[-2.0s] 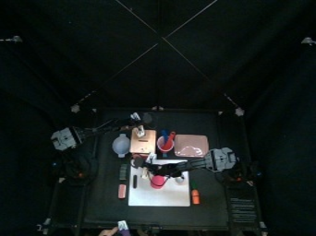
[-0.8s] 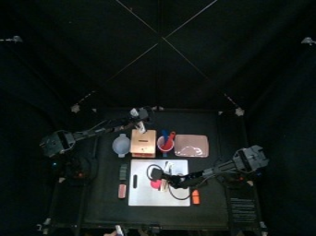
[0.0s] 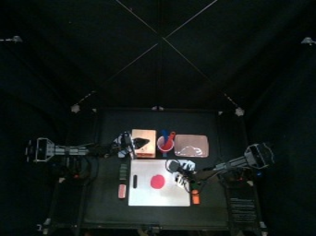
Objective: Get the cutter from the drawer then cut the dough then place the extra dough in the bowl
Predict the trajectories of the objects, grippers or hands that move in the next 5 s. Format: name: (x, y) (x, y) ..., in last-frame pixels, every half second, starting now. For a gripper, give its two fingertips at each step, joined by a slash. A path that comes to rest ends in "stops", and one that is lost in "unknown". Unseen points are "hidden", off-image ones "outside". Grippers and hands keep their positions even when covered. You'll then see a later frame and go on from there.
small metal cutter: hidden (180, 178) hidden hidden hidden hidden hidden hidden (157, 180) stops
left gripper: (150, 141)/(150, 140) (147, 150)/(147, 148) (144, 157)/(144, 156) (141, 163)/(141, 161) (135, 165)/(135, 163) (133, 165)/(133, 164) (133, 165)/(133, 164) (133, 165)/(133, 164) (137, 164)/(137, 162) (143, 167)/(143, 166) (148, 172)/(148, 171)
right gripper: (174, 180)/(179, 170) (176, 181)/(181, 174) (167, 181)/(170, 176) (158, 183)/(159, 178) (157, 182)/(158, 177) (157, 182)/(158, 177) (156, 183)/(158, 178) (156, 183)/(157, 177) (155, 185)/(158, 174) (165, 184)/(166, 172) (162, 180)/(162, 171)

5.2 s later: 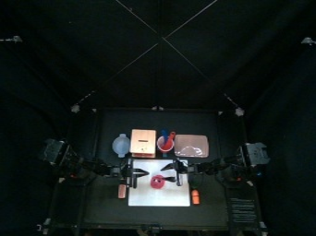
left gripper: (149, 174)/(149, 172) (152, 180)/(152, 178) (151, 183)/(153, 175) (152, 183)/(154, 176) (153, 183)/(155, 177) (154, 183)/(155, 178) stops
right gripper: (161, 178)/(160, 170) (162, 184)/(162, 175) (160, 183)/(160, 174) (160, 184)/(160, 176) (159, 186)/(160, 177) (158, 187)/(160, 179) (158, 184)/(160, 180) stops

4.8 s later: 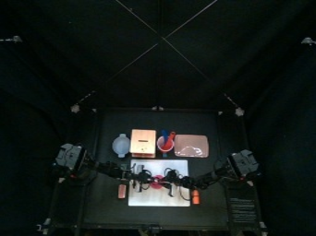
left gripper: (155, 182)/(155, 180) (155, 182)/(155, 180) (155, 182)/(155, 180) (155, 182)/(155, 180) (155, 183)/(155, 180) (155, 184)/(155, 181) (154, 185)/(155, 181) (153, 185)/(154, 181) (153, 186)/(154, 181) (151, 187)/(152, 180) (149, 186)/(150, 179)

